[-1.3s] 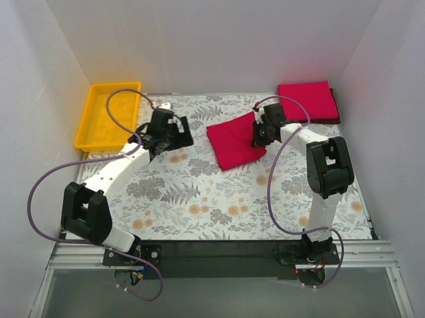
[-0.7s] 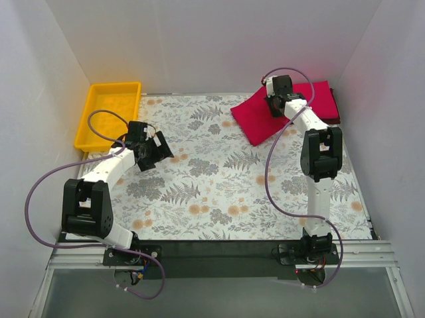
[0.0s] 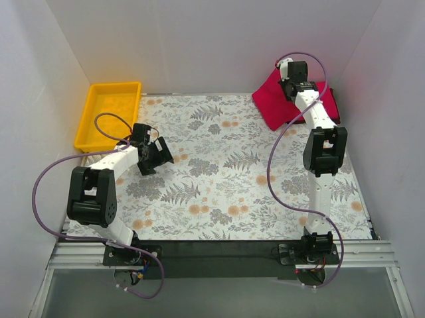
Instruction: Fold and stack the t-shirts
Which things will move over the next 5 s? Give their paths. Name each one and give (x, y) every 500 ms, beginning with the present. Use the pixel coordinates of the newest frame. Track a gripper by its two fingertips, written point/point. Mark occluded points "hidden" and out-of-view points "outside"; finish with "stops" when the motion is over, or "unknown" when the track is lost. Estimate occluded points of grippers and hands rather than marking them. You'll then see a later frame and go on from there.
folded red t-shirt: (279, 100) (288, 94) (295, 92) (298, 94) (301, 97) (303, 98) (305, 99) stops
robot's left gripper: (156, 172)/(174, 162) (156, 172)/(174, 162) (156, 173)/(174, 164) (157, 174)/(174, 165) (157, 174)/(174, 165) (157, 174)/(175, 165) (158, 174)/(175, 165) (158, 169)/(176, 159) (158, 166)/(175, 157) (158, 166)/(175, 156) (155, 158)/(173, 149)
robot's right gripper: (293, 95)/(293, 95) (301, 93)/(301, 93) (313, 88)/(313, 88) (316, 97)/(316, 97) (318, 102)/(319, 102) (320, 105)/(321, 105) (322, 106)/(331, 106) (336, 96)/(349, 99) (293, 102)/(298, 103) (285, 112)/(289, 113) (298, 95)/(310, 98)

